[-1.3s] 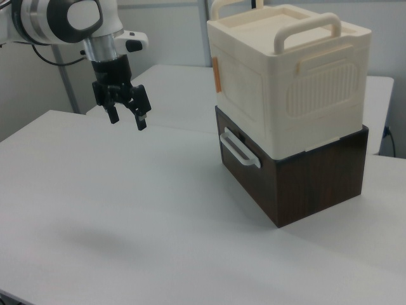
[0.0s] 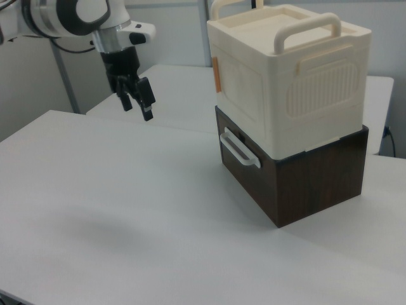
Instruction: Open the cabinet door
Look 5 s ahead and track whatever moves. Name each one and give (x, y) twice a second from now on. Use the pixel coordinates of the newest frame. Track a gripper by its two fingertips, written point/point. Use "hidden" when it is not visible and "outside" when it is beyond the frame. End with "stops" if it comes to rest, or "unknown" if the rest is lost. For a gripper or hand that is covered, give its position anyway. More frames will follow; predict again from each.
cream cabinet door with copper handle: (238, 89) (238, 89) (238, 89) (238, 89) (238, 89) (238, 89) (238, 89) (237, 89) (230, 91) (225, 94) (220, 97)
gripper: (149, 119)/(130, 110) (177, 92)/(162, 81) (212, 81)/(198, 68) (219, 72)/(205, 59) (218, 63)/(205, 54) (215, 64)/(205, 58) (216, 67)/(210, 64) (216, 69)/(213, 67) (204, 76)/(202, 74) (189, 96)/(181, 91) (151, 105)/(132, 100)

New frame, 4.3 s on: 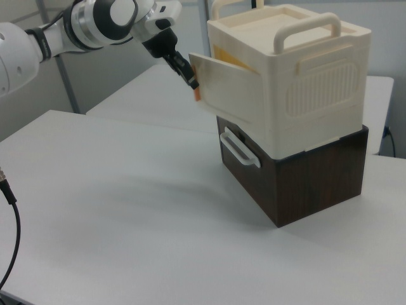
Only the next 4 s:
cream cabinet door with copper handle: (226, 93) (222, 96) (217, 98) (217, 99) (216, 99) (216, 100) (214, 105) (209, 124) (217, 131)
gripper: (196, 87)/(192, 84) (165, 102)/(148, 98) (136, 109)/(112, 103) (132, 109)/(108, 102) (150, 65)/(127, 57) (181, 47)/(158, 39) (184, 72)/(158, 72) (168, 90)/(139, 91) (142, 111)/(116, 106)

